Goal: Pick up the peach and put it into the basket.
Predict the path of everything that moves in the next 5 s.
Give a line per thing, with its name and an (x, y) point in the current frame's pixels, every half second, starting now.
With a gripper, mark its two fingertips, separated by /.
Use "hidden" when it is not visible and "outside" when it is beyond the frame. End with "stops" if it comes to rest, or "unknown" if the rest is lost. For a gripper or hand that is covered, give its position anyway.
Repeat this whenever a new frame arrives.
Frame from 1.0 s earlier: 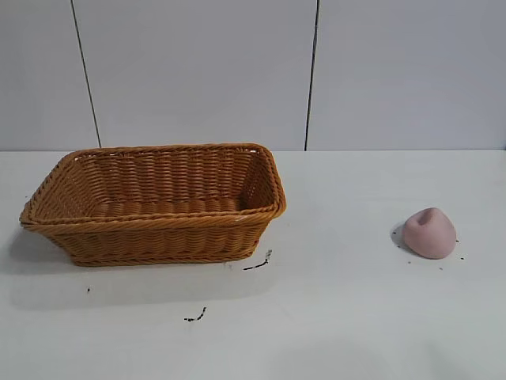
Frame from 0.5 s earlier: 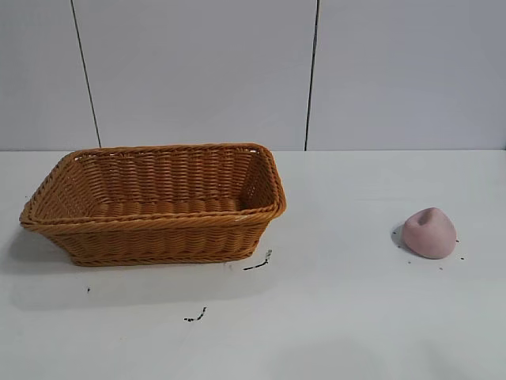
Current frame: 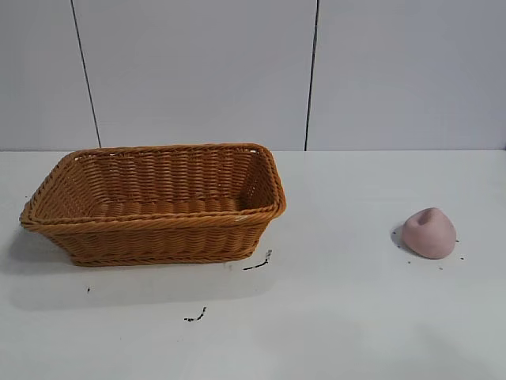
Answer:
pink peach: (429, 233) (429, 233) (429, 233) (429, 231) (427, 179) (374, 47) (260, 121) (181, 179) (187, 195) (190, 202) (190, 202)
black robot gripper: outside (482, 120)/(504, 121) (442, 171)/(488, 173) (396, 232)/(465, 234) (425, 184)/(440, 177) (372, 51)/(387, 46) (260, 127)/(271, 120) (175, 167)/(195, 159) (161, 114)/(218, 106) (260, 86)/(328, 81) (370, 65)/(438, 65)

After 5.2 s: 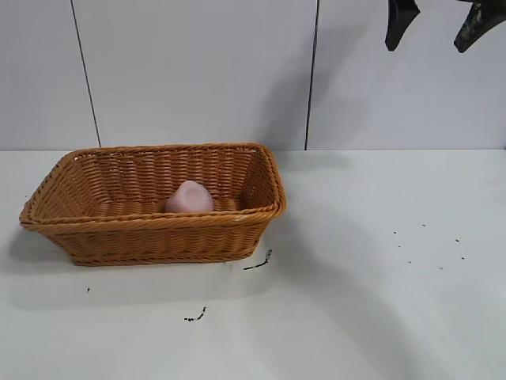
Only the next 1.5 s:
black robot gripper: (391, 50)/(460, 51) (434, 24)/(503, 25) outside outside

